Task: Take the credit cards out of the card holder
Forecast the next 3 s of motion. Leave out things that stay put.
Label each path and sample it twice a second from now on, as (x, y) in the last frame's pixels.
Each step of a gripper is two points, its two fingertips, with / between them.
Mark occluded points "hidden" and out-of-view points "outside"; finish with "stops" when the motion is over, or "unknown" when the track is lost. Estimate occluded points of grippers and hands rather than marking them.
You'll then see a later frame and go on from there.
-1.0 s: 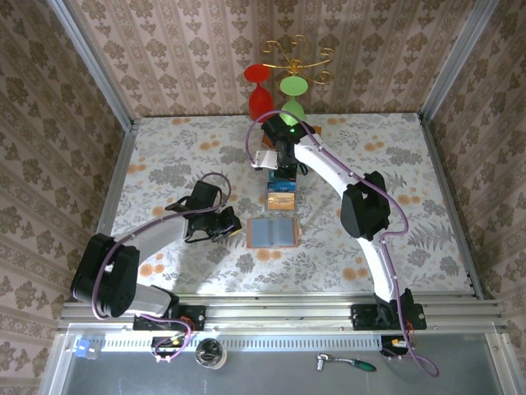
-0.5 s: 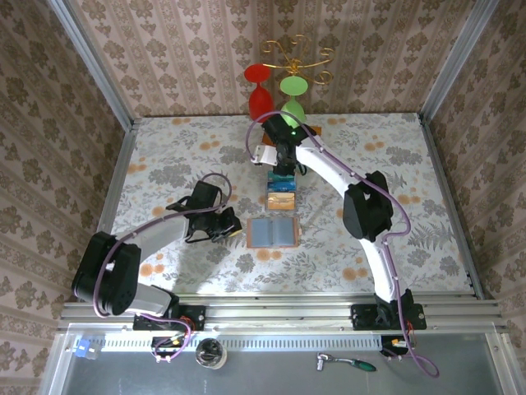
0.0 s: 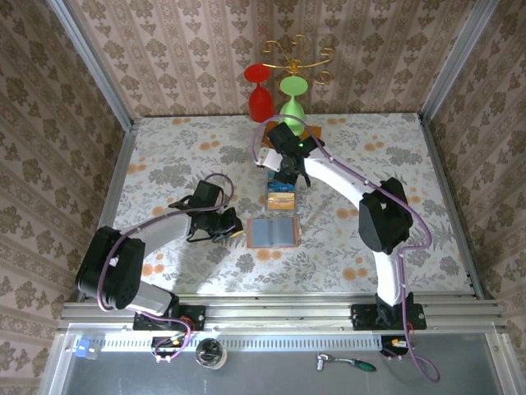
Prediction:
robot's left gripper: (241, 230)/(242, 230) (245, 231)/(245, 231) (213, 226)/(226, 220) (163, 210)/(192, 202) (148, 200)/(177, 197) (150, 188)/(180, 186) (155, 189)/(184, 187)
robot's right gripper: (284, 175)/(285, 171) (282, 192)/(285, 190) (314, 209)/(329, 204) (344, 186)/(374, 186) (351, 179)/(380, 180) stops

